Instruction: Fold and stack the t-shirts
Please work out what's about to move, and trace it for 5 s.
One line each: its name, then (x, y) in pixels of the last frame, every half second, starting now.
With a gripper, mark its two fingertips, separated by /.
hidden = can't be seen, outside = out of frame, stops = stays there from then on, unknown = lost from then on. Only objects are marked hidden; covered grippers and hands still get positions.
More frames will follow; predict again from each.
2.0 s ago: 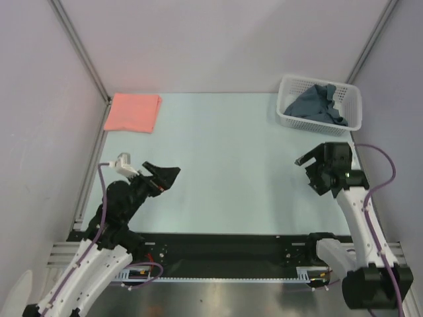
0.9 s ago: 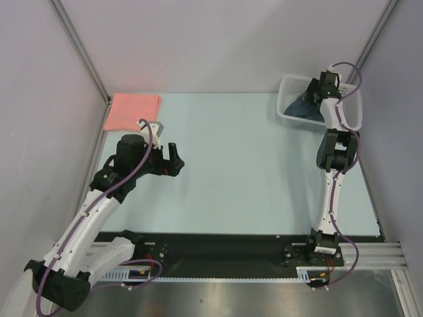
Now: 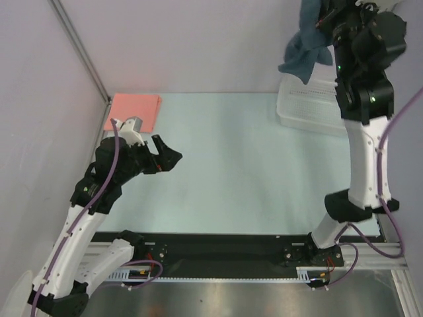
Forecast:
dark blue-grey t-shirt: (308, 41) (226, 160) (226, 161) (227, 162) (227, 162) (224, 157) (196, 135) (114, 177) (153, 180) (199, 180) (213, 183)
robot's left gripper: (161, 157)/(181, 154) (147, 163)/(167, 159) (195, 165)/(213, 162) (214, 134)/(230, 134) (216, 136)/(229, 138) (220, 134)/(220, 134) (161, 85)/(161, 85) (41, 83)/(41, 83) (175, 50)/(175, 50) (206, 97)/(227, 103) (189, 140)/(211, 143)
robot's right gripper: outside (246, 140)/(267, 141) (258, 182)/(277, 186) (249, 157)/(258, 164) (236, 141)/(246, 150) (241, 144)/(241, 144) (230, 159)/(230, 159) (169, 209)/(169, 209) (242, 140)/(242, 140) (287, 158)/(301, 163) (277, 164)/(297, 167)

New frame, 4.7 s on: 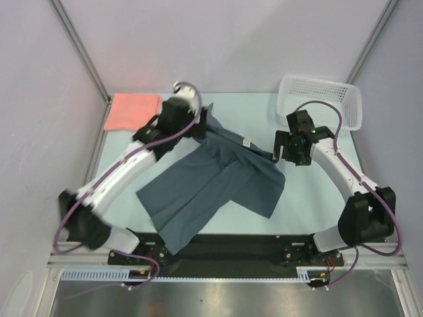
dark blue-grey t-shirt: (215, 180) (212, 185) (210, 187) (210, 184) (210, 180) (210, 177) (210, 176) (210, 176) (210, 176) (210, 176) (208, 162)
robot's left gripper: (179, 123)/(203, 127) (196, 135)/(218, 138) (161, 204)/(182, 197) (167, 202)/(178, 197) (159, 154)/(179, 148) (155, 214)/(164, 203) (163, 225)/(165, 214) (159, 226)/(160, 215) (159, 219)/(159, 219) (156, 215)/(156, 215) (152, 197)/(152, 197)
robot's right gripper: (277, 160)/(297, 164) (268, 158)/(286, 164) (261, 195)/(277, 196) (267, 197)/(280, 201) (264, 198)/(274, 202) (264, 204)/(275, 209) (267, 206)/(278, 210) (264, 205)/(274, 210) (265, 208)/(272, 213) (264, 213)/(269, 217) (273, 203)/(273, 203)

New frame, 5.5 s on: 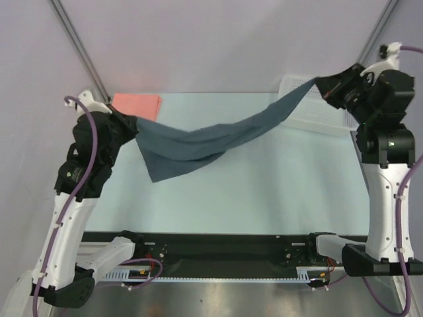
dark blue-grey t-shirt: (206, 139) (233, 152) (241, 193) (228, 197) (228, 183) (228, 184) (226, 179) (213, 124) (193, 113) (185, 114) (182, 123)
robot's left gripper: (134, 116)/(134, 116) (73, 111)/(73, 111) (61, 91)/(61, 91) (152, 121)/(152, 121) (159, 116)/(159, 116) (161, 128)/(161, 128) (154, 108)/(154, 108) (120, 51)/(120, 51) (83, 20)/(83, 20) (96, 32)/(96, 32) (107, 47)/(107, 47)
robot's right gripper: (317, 79)/(317, 79) (398, 85)/(398, 85) (401, 57)/(401, 57) (294, 99)/(294, 99) (285, 103)/(285, 103) (293, 119)/(293, 119) (295, 108)/(295, 108) (327, 54)/(327, 54) (323, 36)/(323, 36) (271, 73)/(271, 73) (224, 115)/(224, 115)

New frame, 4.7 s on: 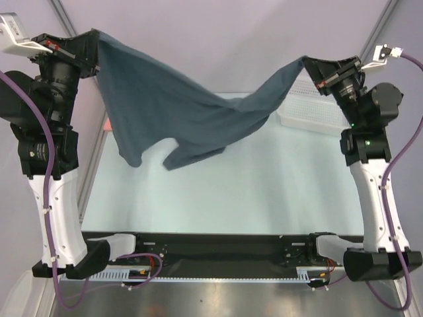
dark blue-grey t-shirt: (185, 113) (185, 124) (195, 128) (201, 127) (204, 143) (211, 71) (206, 121) (204, 142) stops
robot's left gripper: (95, 30)/(95, 30) (105, 49)/(105, 49) (110, 57)/(110, 57) (91, 54)/(91, 54) (96, 23)/(96, 23) outside (129, 128)/(129, 128) (119, 183)/(137, 167) (203, 180)/(221, 179) (222, 194)/(238, 194) (230, 195)/(234, 195)
robot's right gripper: (299, 59)/(299, 59) (282, 93)/(282, 93) (258, 112)/(258, 112) (323, 84)/(323, 84) (307, 30)/(307, 30) outside (270, 136)/(270, 136) (239, 207)/(246, 211) (253, 147)/(259, 149) (250, 162)/(256, 161) (253, 159)/(256, 158)

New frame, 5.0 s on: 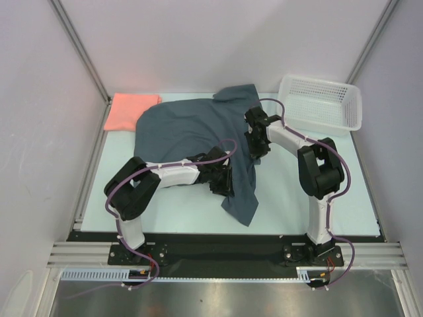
dark blue-grey t-shirt: (204, 143) (204, 143) (203, 141) (201, 139) (201, 137) (199, 136) (198, 142) (208, 153) stops
robot's left gripper: (230, 196)/(234, 196) (231, 194)/(231, 194) (229, 184)/(229, 184) (210, 160)/(210, 160) (205, 158)/(205, 158) (214, 130)/(214, 130) (214, 117)/(214, 117) (247, 177)/(254, 174) (200, 189)/(208, 188) (180, 209)/(188, 201) (182, 210)/(188, 201)
robot's right gripper: (253, 159)/(256, 158) (256, 162)/(256, 162) (260, 164)/(260, 164) (265, 167)/(266, 167) (267, 164)/(267, 164) (253, 168)/(253, 168) (255, 168)/(265, 170) (273, 171)/(285, 175) (260, 196)/(279, 203) (262, 198)/(274, 205) (262, 199)/(276, 207)

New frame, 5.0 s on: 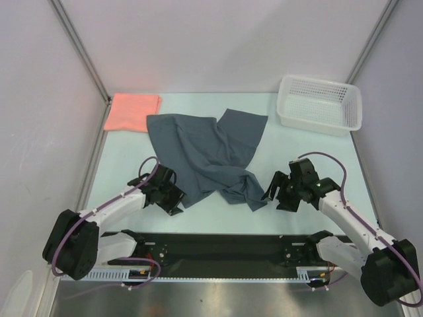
dark blue-grey t-shirt: (208, 153) (208, 153) (208, 151) (208, 152) (207, 152) (207, 152) (211, 151) (221, 153) (217, 169) (219, 168) (222, 167)
robot's left gripper: (182, 210)/(188, 201) (186, 206)/(187, 204) (177, 184)/(177, 184) (170, 181)/(170, 181) (165, 183)/(165, 183) (165, 182)/(165, 182) (164, 162)/(164, 162) (153, 150)/(153, 150) (153, 167)/(153, 167) (149, 147)/(149, 147) (154, 120)/(154, 120)
robot's right gripper: (262, 199)/(276, 207) (260, 195)/(276, 201) (260, 196)/(266, 198) (265, 182)/(265, 182) (246, 209)/(258, 210) (250, 205)/(265, 208) (255, 190)/(255, 190) (247, 202)/(248, 202) (223, 207)/(235, 204) (258, 195)/(273, 199) (259, 202)/(268, 205)

